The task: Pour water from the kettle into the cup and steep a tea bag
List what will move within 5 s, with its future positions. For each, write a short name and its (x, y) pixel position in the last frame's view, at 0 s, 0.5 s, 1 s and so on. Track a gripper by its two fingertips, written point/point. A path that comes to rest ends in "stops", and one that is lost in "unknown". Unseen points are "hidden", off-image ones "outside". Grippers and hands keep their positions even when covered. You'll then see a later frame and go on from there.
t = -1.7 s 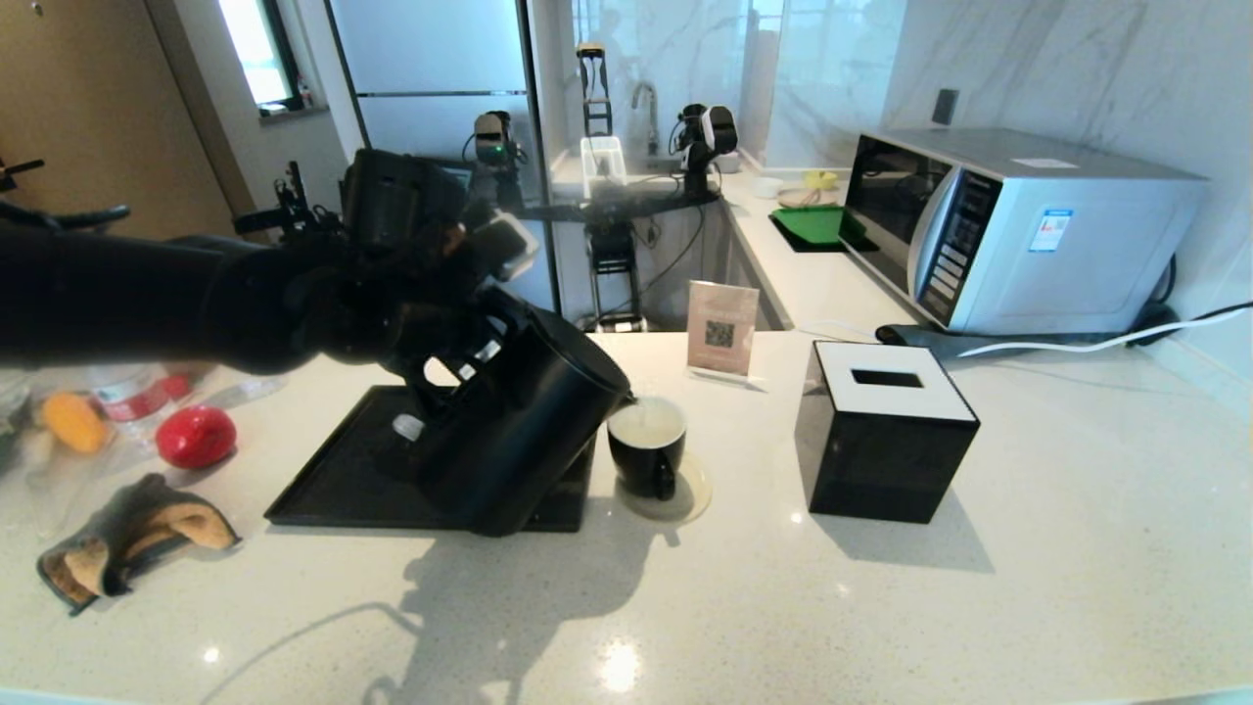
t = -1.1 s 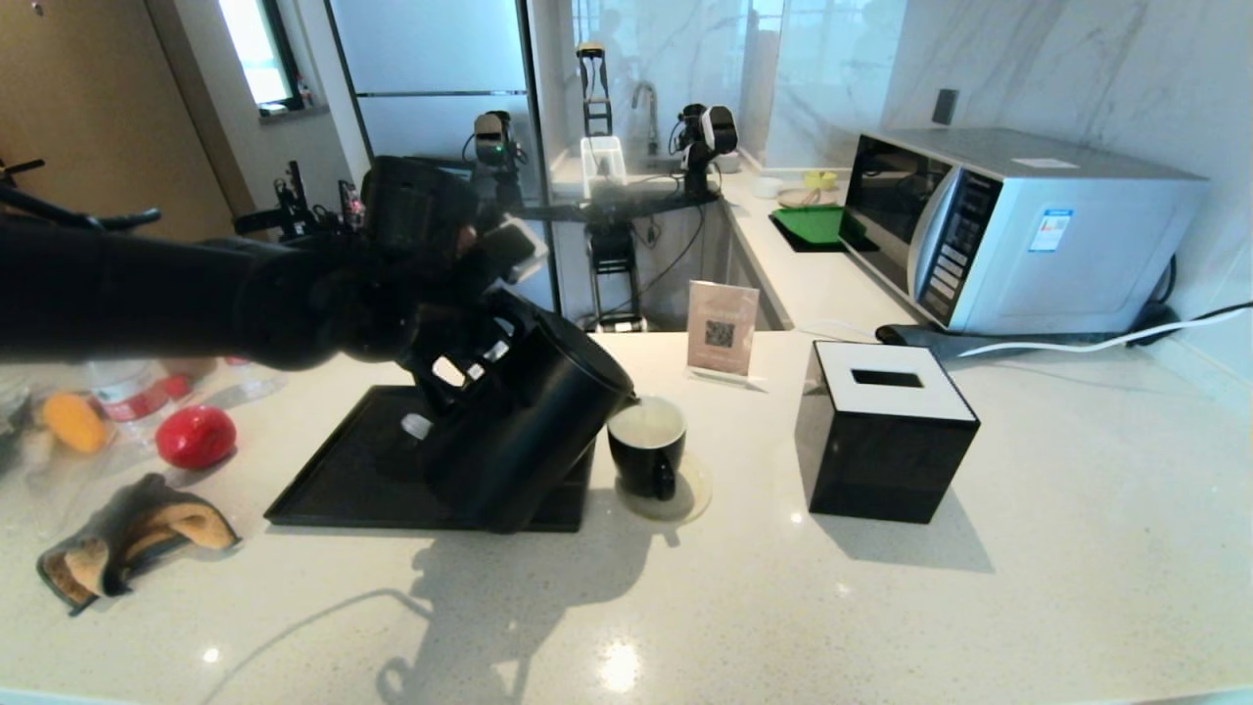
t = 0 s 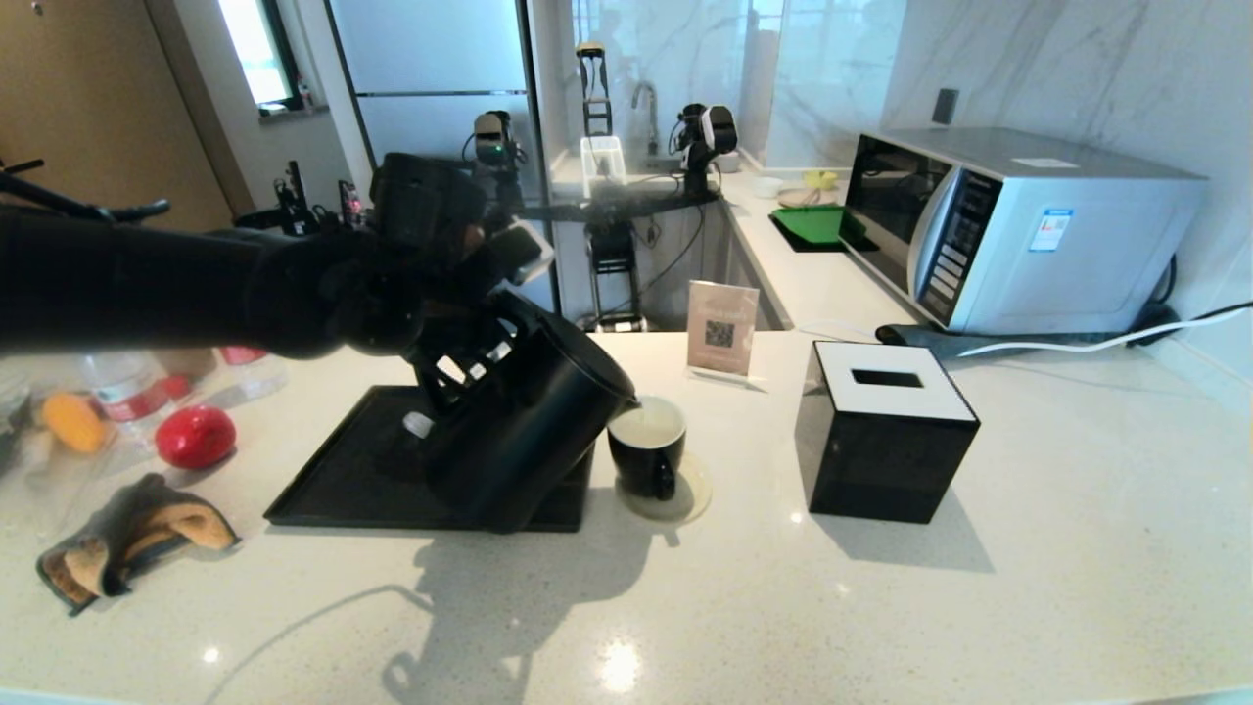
black electric kettle: (521, 415) (520, 418) (517, 419) (517, 421) (517, 421) (517, 420) (517, 419) (514, 418) (510, 404) (491, 358) (380, 295)
robot's left gripper: (477, 305)/(493, 322) (476, 309)/(491, 326) (474, 309)/(490, 326) (474, 310)/(489, 327) (473, 311)/(489, 328) (474, 311)/(489, 329) (474, 311)/(489, 328) (469, 307)/(485, 324) (456, 300)/(475, 315) (423, 258)/(448, 268) (260, 192)/(293, 197)

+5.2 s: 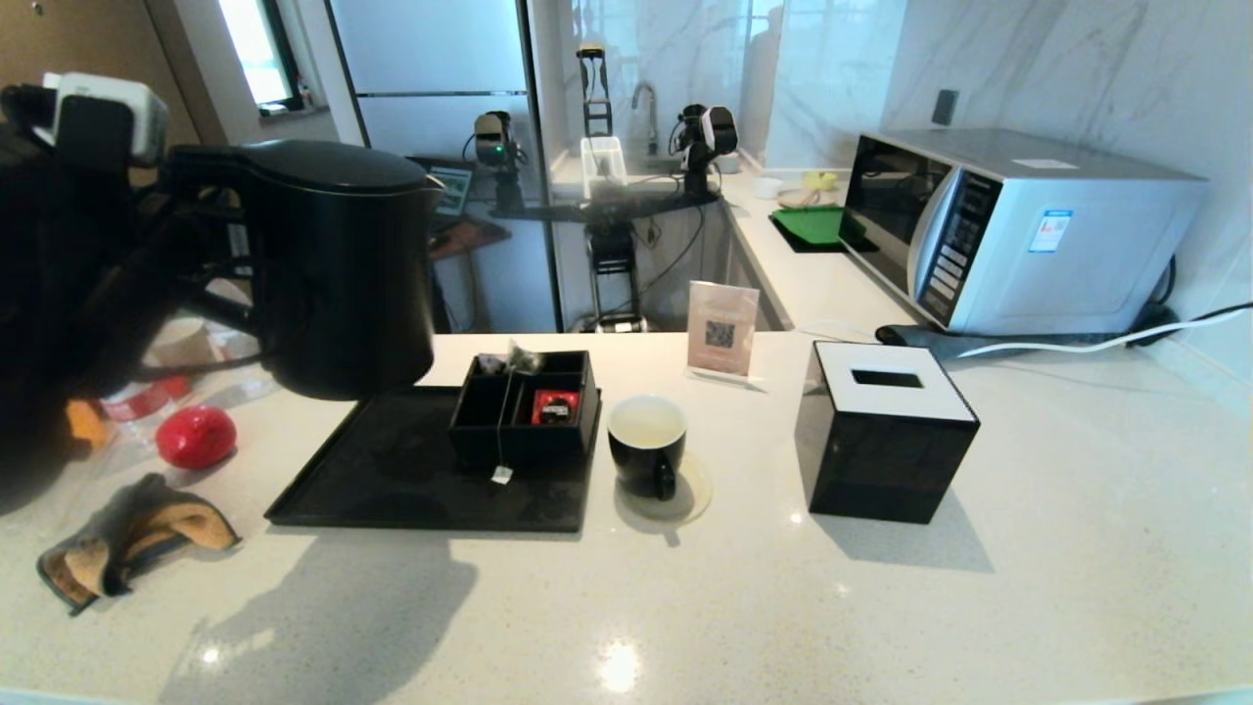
black electric kettle: (317, 268) (300, 302) (282, 336) (320, 383) (349, 394) stops
robot's left gripper: (177, 180)/(214, 183) (83, 245)/(120, 242) (120, 283)/(153, 278) (200, 342)/(227, 337) (239, 353)/(264, 349) (251, 357)/(275, 353) (256, 367)/(279, 362) (242, 375)/(267, 370) (238, 383)/(277, 374) (220, 394)/(297, 378) (201, 408)/(296, 388)

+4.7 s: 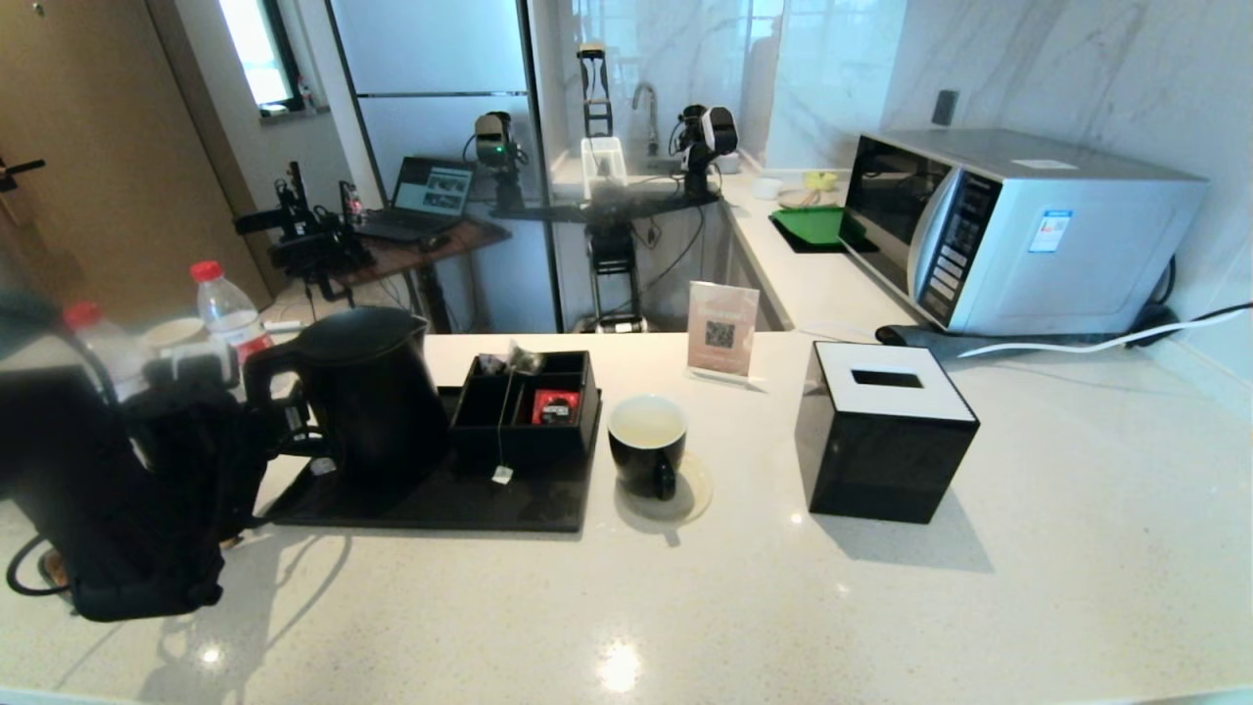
robot's left gripper: (215, 400)/(298, 382) (192, 414)/(292, 392) (157, 454)/(277, 431) (146, 472)/(213, 458) (220, 449)/(223, 448) (321, 433)/(324, 433) (386, 390)/(388, 390) (400, 339)/(403, 340) (447, 324)/(449, 324) (472, 333)/(475, 333) (469, 327)/(507, 333)

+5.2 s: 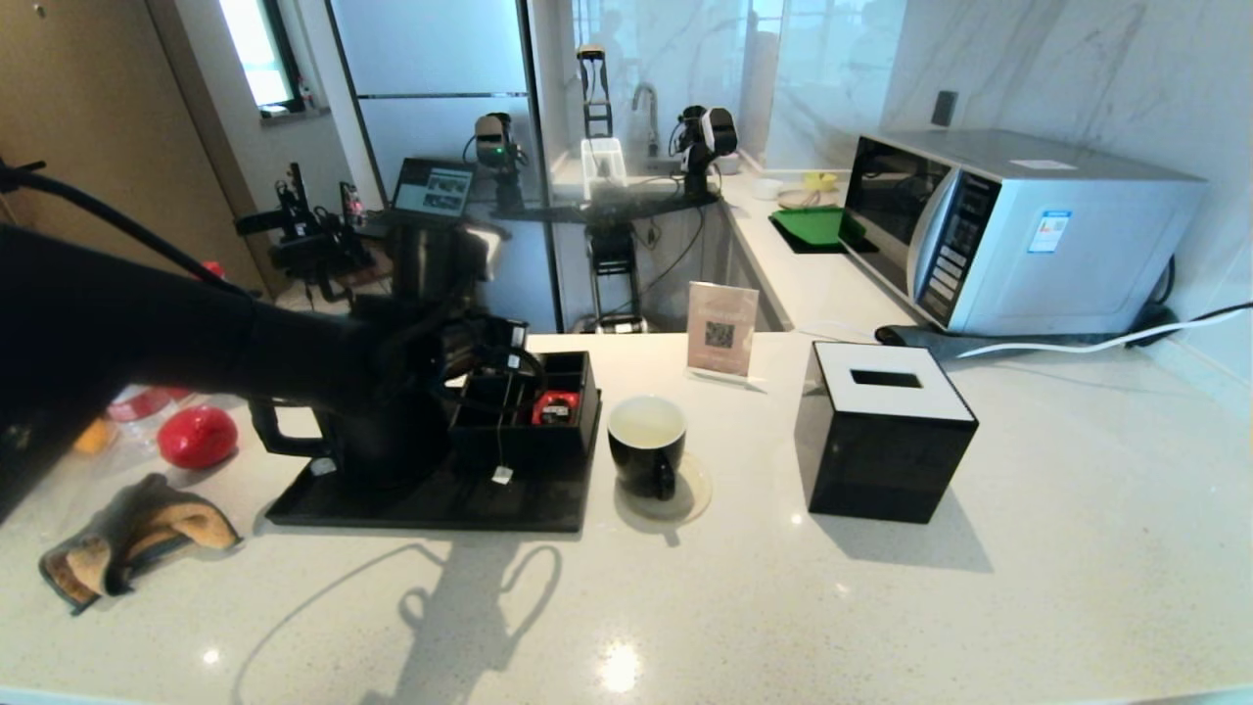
robot's left gripper: (468, 323)/(520, 330) (467, 318)/(536, 328) (470, 309)/(545, 320) (462, 319)/(540, 334) (480, 324)/(555, 338) (492, 328)/(564, 341) (494, 329)/(564, 341) (494, 329)/(564, 342) (512, 333)/(546, 339) (526, 334)/(528, 334) (517, 315)/(518, 315)

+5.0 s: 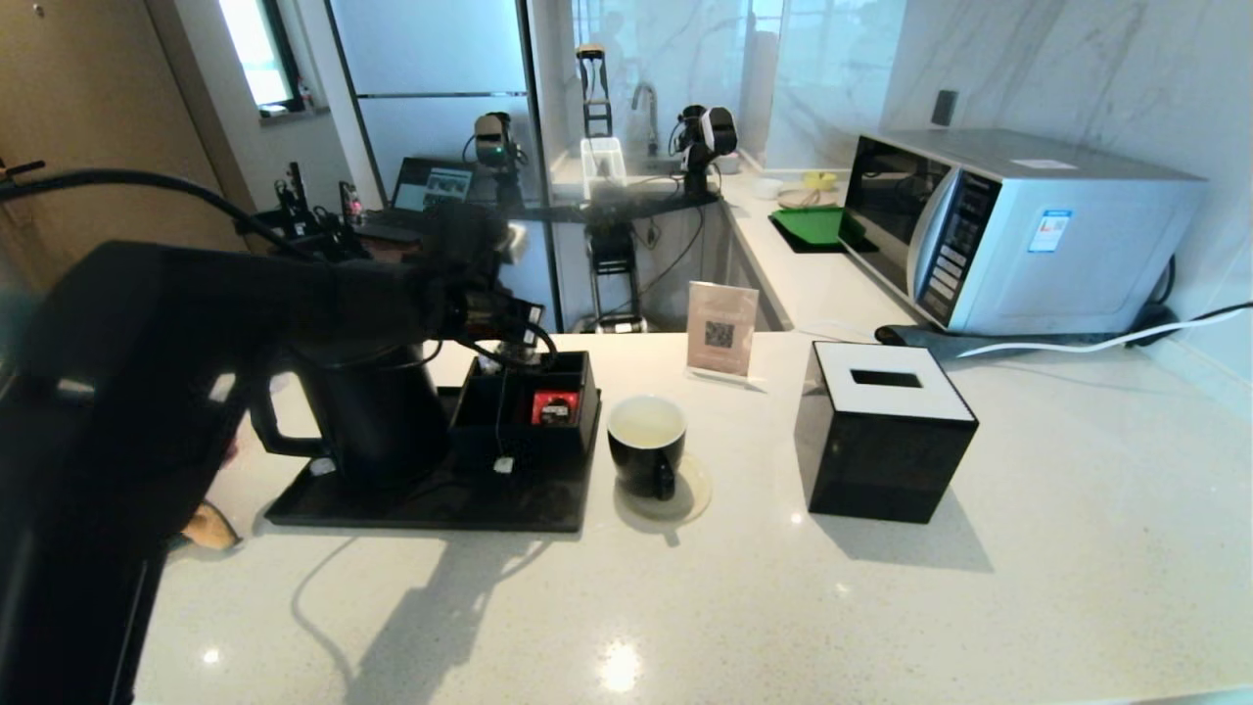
tea bag with string and tag: (517, 351) (508, 330) (502, 320) (498, 294) (499, 295) (502, 303) (505, 312) (506, 314) (507, 315) (506, 317) (513, 327)
robot's left gripper: (517, 315)/(518, 315) (513, 291)/(515, 292) (508, 277)/(510, 278) (503, 247)/(505, 247) (497, 229)/(499, 229) (494, 241)/(496, 241) (515, 247)/(517, 247) (520, 252)/(523, 252) (523, 247)/(526, 248) (520, 244)/(523, 244) (525, 255)/(527, 255)
robot's right gripper: outside outside outside outside outside outside outside outside outside outside (1208, 520)/(1210, 518)

